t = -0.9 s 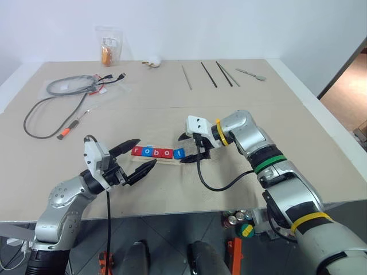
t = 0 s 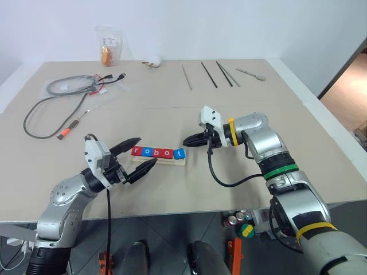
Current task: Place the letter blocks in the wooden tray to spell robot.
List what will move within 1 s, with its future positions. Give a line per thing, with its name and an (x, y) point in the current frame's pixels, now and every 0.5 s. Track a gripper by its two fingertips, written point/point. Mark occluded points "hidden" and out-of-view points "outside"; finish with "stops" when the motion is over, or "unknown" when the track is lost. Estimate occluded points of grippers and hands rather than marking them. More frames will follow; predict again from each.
right gripper: (183, 144)/(183, 142) (184, 148)/(184, 146) (185, 153)/(185, 151)

